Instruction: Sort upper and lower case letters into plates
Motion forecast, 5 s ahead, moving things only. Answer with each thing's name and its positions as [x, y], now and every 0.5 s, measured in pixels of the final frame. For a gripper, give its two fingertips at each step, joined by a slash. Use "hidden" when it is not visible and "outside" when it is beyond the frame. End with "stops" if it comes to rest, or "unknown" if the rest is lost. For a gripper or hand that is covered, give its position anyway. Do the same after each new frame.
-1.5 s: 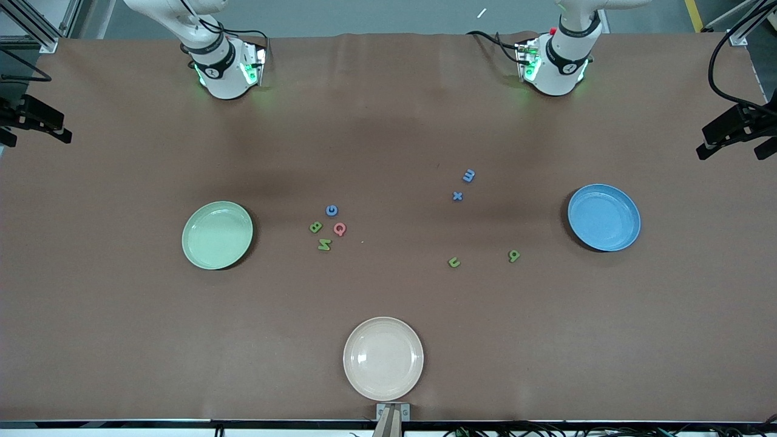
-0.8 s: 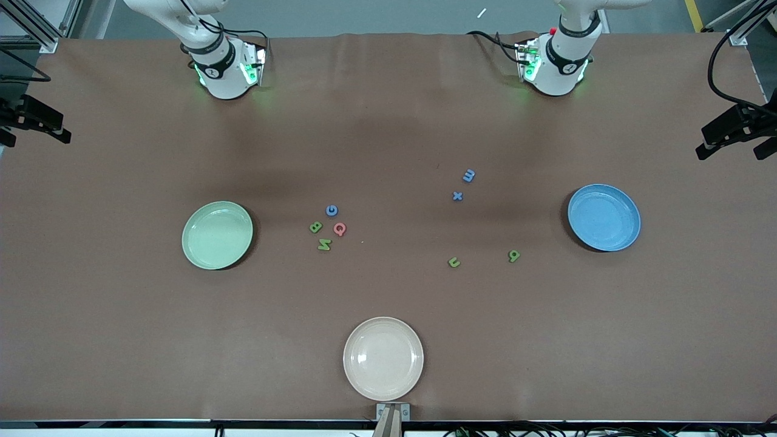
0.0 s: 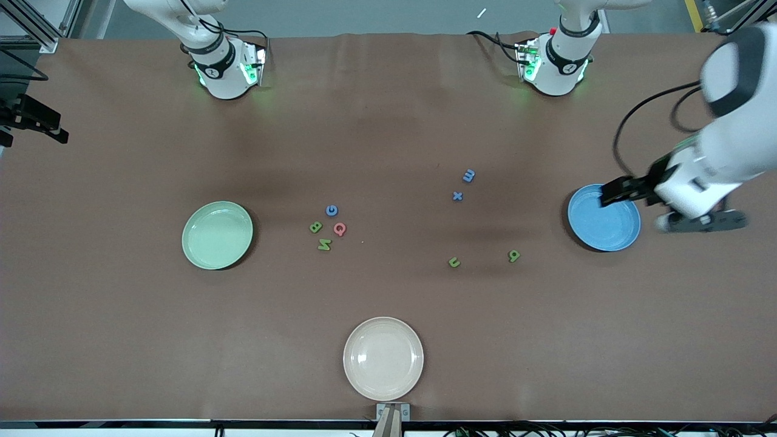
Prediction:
robot's left gripper: [598, 205]/[640, 203] [536, 240]/[571, 232] [509, 268]/[536, 252] [507, 268]/[530, 253] [505, 267]/[526, 253] [504, 265]/[522, 253] [505, 264]/[519, 255] [507, 263]/[517, 257] [522, 259]/[532, 253] [576, 219]/[588, 216] [606, 205]/[619, 206]
robot's right gripper: [14, 143]/[66, 140] [16, 148]/[67, 144] [58, 196]/[103, 193] [111, 208]/[148, 214] [197, 213]/[229, 228] [254, 211]/[280, 229] [289, 213]/[310, 230] [296, 219]/[313, 234] [304, 221]/[318, 233] [306, 221]/[319, 232] [313, 224]/[320, 230]

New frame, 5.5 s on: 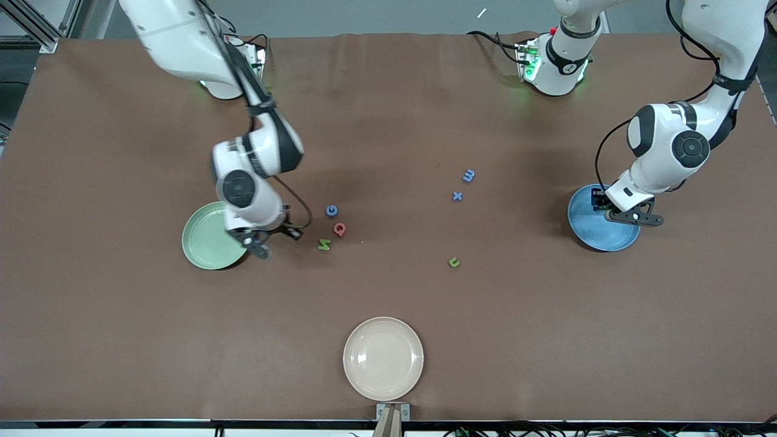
robot's left gripper: [596, 209]/[608, 211] [595, 205]/[607, 206] [599, 202]/[611, 204] [595, 204]/[620, 209] [562, 223]/[596, 221] [496, 251]/[525, 239] [462, 266]/[487, 249] [449, 271]/[474, 253] [442, 271]/[464, 256] [444, 269]/[459, 259] [446, 268]/[457, 261]
robot's right gripper: [284, 227]/[291, 232] [220, 217]/[229, 221] [198, 215]/[206, 218] [210, 215]/[218, 218] [205, 216]/[225, 223] [228, 222]/[258, 231] [276, 230]/[307, 235] [303, 242]/[332, 244] [311, 244]/[335, 245] [317, 241]/[337, 242] [319, 241]/[336, 242]

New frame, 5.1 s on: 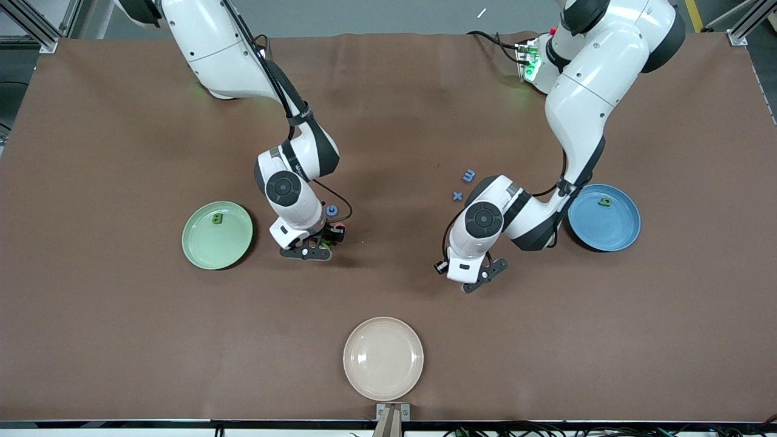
green letter N: [324, 245] [321, 246] hidden hidden hidden hidden hidden [234, 221] stops
robot's left gripper: [447, 268]/[456, 262] [454, 273]/[462, 268] [506, 254]/[515, 250] [569, 235]/[579, 233] [607, 231]/[617, 230] [611, 225]/[621, 225] [607, 224]/[616, 224] [607, 225]/[620, 225] [582, 220]/[616, 221] [536, 206]/[570, 214] [482, 179]/[512, 194]
robot's right gripper: [319, 241]/[335, 242] [314, 244]/[325, 245] [272, 240]/[284, 241] [227, 222]/[239, 223] [225, 215]/[236, 216] [225, 214]/[240, 216] [229, 211]/[260, 217] [288, 202]/[318, 210] [312, 204]/[340, 212] [321, 206]/[343, 212] [327, 206]/[341, 210]

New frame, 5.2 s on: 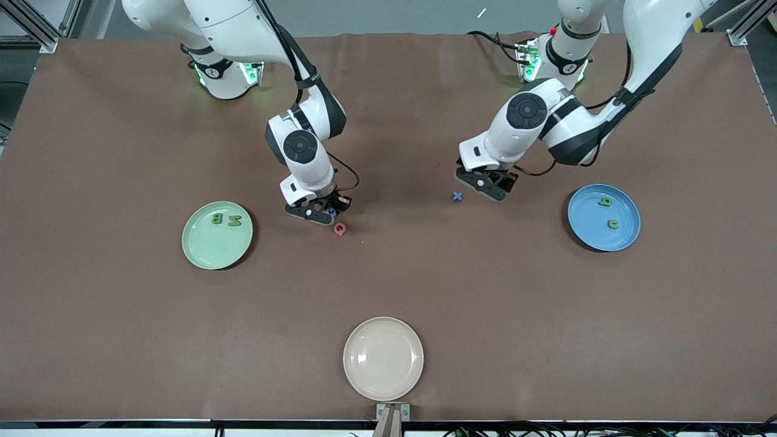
blue letter G: [331, 210] [287, 221] [242, 233] [215, 239] [207, 240] [213, 241] stops
robot's left gripper: [466, 173]/[495, 189] [454, 165]/[477, 177] [452, 167]/[473, 177] [458, 173]/[478, 182] [457, 171]/[474, 178] [461, 173]/[471, 177] [463, 176]/[471, 180] [488, 196]/[497, 199] [547, 212]/[557, 214] [580, 212]/[590, 214] [588, 210]/[598, 212]
robot's right gripper: [328, 208]/[338, 210] [308, 221]/[318, 224] [241, 230]/[253, 232] [195, 235]/[207, 236] [208, 235]/[219, 236] [203, 235]/[218, 237] [201, 232]/[231, 236] [258, 222]/[288, 230] [303, 216]/[333, 224] [324, 222]/[351, 229] [328, 225]/[352, 231]

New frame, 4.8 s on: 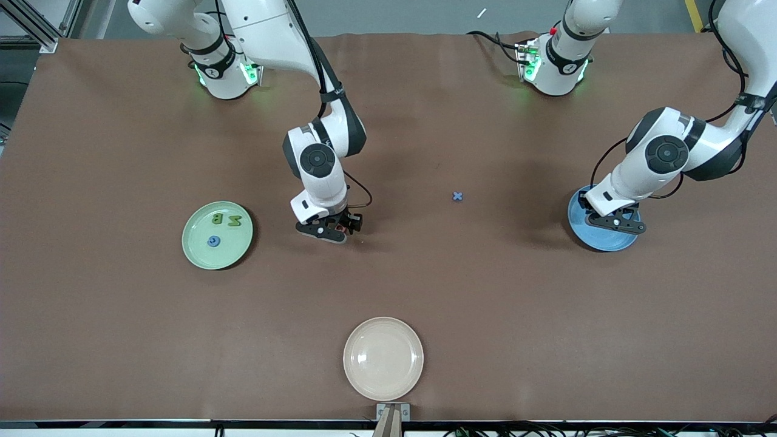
robot's left gripper: [589, 212]/[598, 214] [584, 207]/[593, 209] [586, 206]/[595, 208] [585, 205]/[594, 207] [581, 206]/[608, 214] [581, 202]/[614, 214] [525, 198]/[560, 204] [463, 196]/[495, 197] [444, 198]/[473, 198] [445, 197]/[464, 196] [448, 197]/[460, 196]
robot's right gripper: [328, 225]/[352, 231] [329, 225]/[351, 231] [331, 227]/[348, 231] [335, 229]/[345, 231] [290, 239]/[302, 241] [231, 243]/[243, 244] [223, 240]/[234, 241] [221, 239]/[239, 240] [207, 239]/[238, 240] [160, 235]/[196, 235] [127, 230]/[167, 231]

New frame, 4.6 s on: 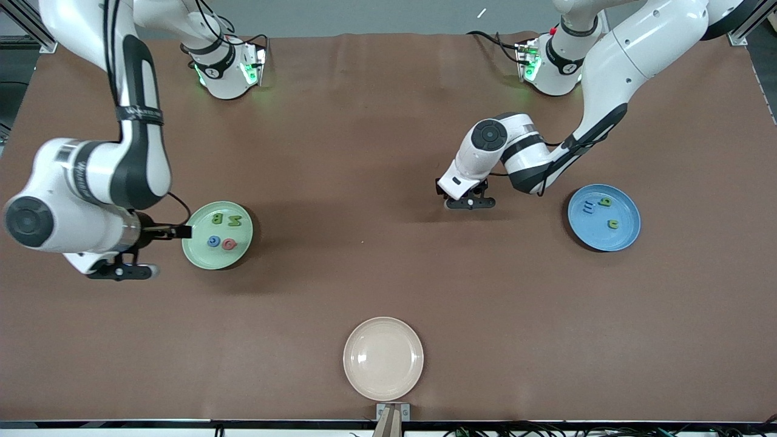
robot's left gripper: [445, 196]/[463, 196] [450, 197]/[460, 196] [451, 203]/[460, 203] [484, 220]/[493, 220] [546, 225]/[555, 225] [582, 223]/[591, 224] [599, 224]/[609, 226] [596, 226]/[606, 228] [594, 227]/[603, 229] [595, 227]/[605, 230] [592, 230]/[618, 236]
robot's right gripper: [149, 233]/[187, 233] [124, 230]/[164, 232] [90, 212]/[131, 214] [70, 186]/[113, 190] [82, 180]/[123, 183] [84, 182]/[127, 182] [80, 181]/[123, 182] [79, 181]/[122, 182] [74, 184]/[119, 184] [48, 182]/[96, 183] [36, 181]/[86, 181]

